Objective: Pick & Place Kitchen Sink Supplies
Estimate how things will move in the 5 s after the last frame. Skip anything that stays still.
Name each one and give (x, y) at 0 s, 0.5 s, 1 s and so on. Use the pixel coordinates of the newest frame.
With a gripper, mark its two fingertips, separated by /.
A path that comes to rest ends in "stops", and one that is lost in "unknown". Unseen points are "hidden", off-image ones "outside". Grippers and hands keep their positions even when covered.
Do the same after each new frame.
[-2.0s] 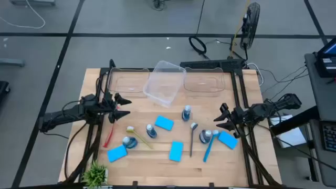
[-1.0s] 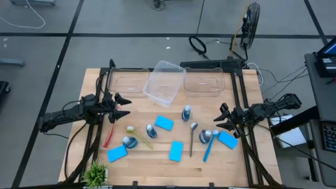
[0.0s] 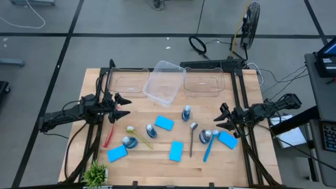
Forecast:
robot's right gripper: (214, 126)/(212, 122) (214, 125)/(212, 121) (213, 119)/(212, 115) (221, 113)/(220, 109) (214, 118)/(212, 114) (211, 120)/(210, 117) (211, 122)/(211, 120) (211, 128)/(211, 128) (213, 128)/(214, 126) (211, 130)/(216, 123) (208, 130)/(214, 122)

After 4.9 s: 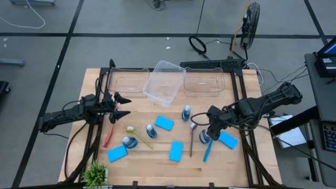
blue dish soap bottle: (205, 136) (205, 136) (205, 136) hidden hidden hidden (207, 134) (204, 116) (207, 89) (215, 75) (223, 62)
robot's right gripper: (209, 131)/(214, 122) (205, 132)/(211, 124) (204, 133)/(211, 125) (203, 138)/(209, 131) (202, 138)/(208, 131) (204, 137)/(207, 133) (207, 133)/(210, 129) (210, 116)/(211, 112) (211, 92)/(213, 88) (217, 79)/(222, 75) (222, 66)/(229, 64)

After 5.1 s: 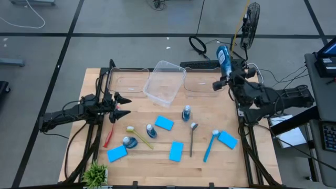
blue dish soap bottle: (224, 59) (216, 64) (214, 73) (213, 78) stops
robot's right gripper: (222, 65)/(229, 62) (215, 69)/(221, 67) (212, 75)/(217, 73) (211, 79)/(216, 78) (212, 76)/(217, 74) (215, 77)/(219, 75) stops

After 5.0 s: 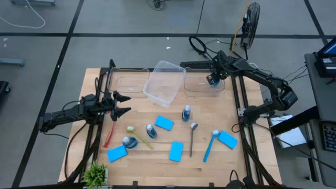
robot's right gripper: (214, 78)/(219, 75) (214, 78)/(219, 75) (212, 78)/(219, 74) (212, 76)/(219, 72) (215, 69)/(222, 65) (213, 64)/(220, 60) (209, 77)/(212, 71) (205, 94)/(206, 87) (196, 107)/(197, 100) (188, 112)/(189, 104) (185, 110)/(186, 102)

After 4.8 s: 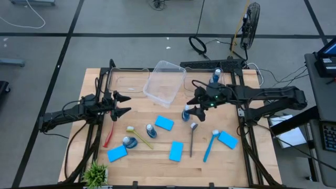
robot's right gripper: (186, 111)/(187, 104) (187, 109)/(189, 101) (185, 107)/(190, 101) (187, 108)/(193, 103) (184, 110)/(190, 106) (184, 110)/(191, 106) (183, 110)/(189, 107) (184, 109)/(188, 107) (184, 109)/(187, 107) (186, 106)/(189, 104) (189, 105)/(191, 101)

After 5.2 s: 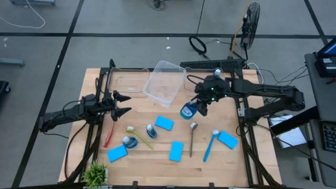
blue dish soap bottle: (190, 109) (190, 108) (190, 106) (190, 109) (194, 103) (202, 85) (205, 79) (206, 78) (207, 80) (207, 81) (208, 82)
robot's right gripper: (190, 105)/(191, 101) (192, 104)/(193, 100) (191, 98)/(194, 96) (192, 100)/(194, 100) (192, 95)/(195, 93) (205, 79)/(208, 77) (209, 71)/(212, 70) (206, 72)/(209, 70) (204, 74)/(208, 72) stops

